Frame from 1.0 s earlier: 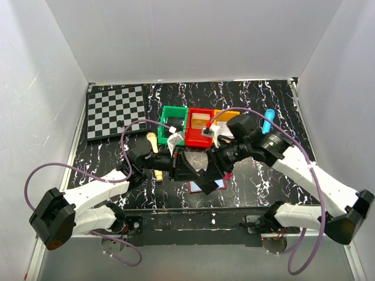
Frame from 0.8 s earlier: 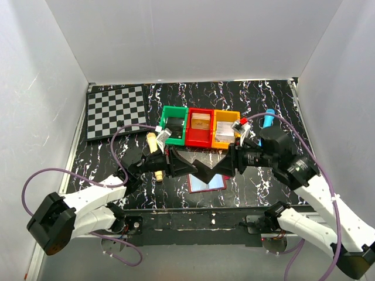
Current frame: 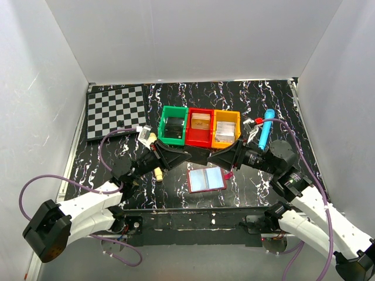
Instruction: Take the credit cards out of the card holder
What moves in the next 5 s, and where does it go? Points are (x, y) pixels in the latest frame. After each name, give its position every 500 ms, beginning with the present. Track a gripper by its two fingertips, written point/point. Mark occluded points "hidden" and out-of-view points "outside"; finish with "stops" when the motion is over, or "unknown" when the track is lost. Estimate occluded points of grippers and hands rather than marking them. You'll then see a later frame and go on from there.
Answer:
black credit card: (197, 155) (199, 155) (200, 156) (203, 164) (204, 173) (204, 172) (204, 172) (204, 171) (188, 150) (176, 130) (173, 125)
robot's left gripper: (191, 154)/(191, 154) (191, 153)/(191, 153) (188, 147)/(190, 153) (197, 131)/(197, 141) (206, 160)/(206, 166) (206, 161)/(206, 164) (205, 164)/(206, 165) (206, 166)/(206, 166) (184, 143)/(184, 143) (176, 124)/(176, 124) (172, 123)/(172, 123)
robot's right gripper: (209, 157)/(212, 154) (205, 158)/(207, 156) (209, 160)/(209, 160) (214, 173)/(214, 173) (213, 174)/(213, 174) (213, 174)/(213, 174) (213, 174)/(213, 174) (212, 175)/(215, 172) (224, 167)/(230, 162) (225, 167)/(231, 163) (221, 171)/(226, 168)

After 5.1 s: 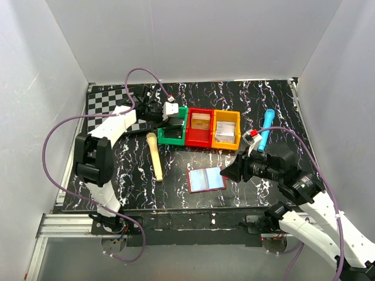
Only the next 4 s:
robot's left gripper: (173, 125)/(173, 125) (173, 130)/(173, 130) (174, 134)/(174, 134) (175, 136)/(175, 136) (175, 134)/(175, 134) (175, 131)/(175, 131) (175, 130)/(175, 131) (173, 113)/(177, 129) (145, 110)/(164, 113)
robot's right gripper: (221, 171)/(226, 168) (220, 171)/(225, 168) (220, 171)/(225, 168) (219, 171)/(224, 168) (219, 171)/(224, 168) (219, 171)/(224, 168) (219, 171)/(224, 168) (219, 170)/(225, 167) (228, 160)/(237, 157)

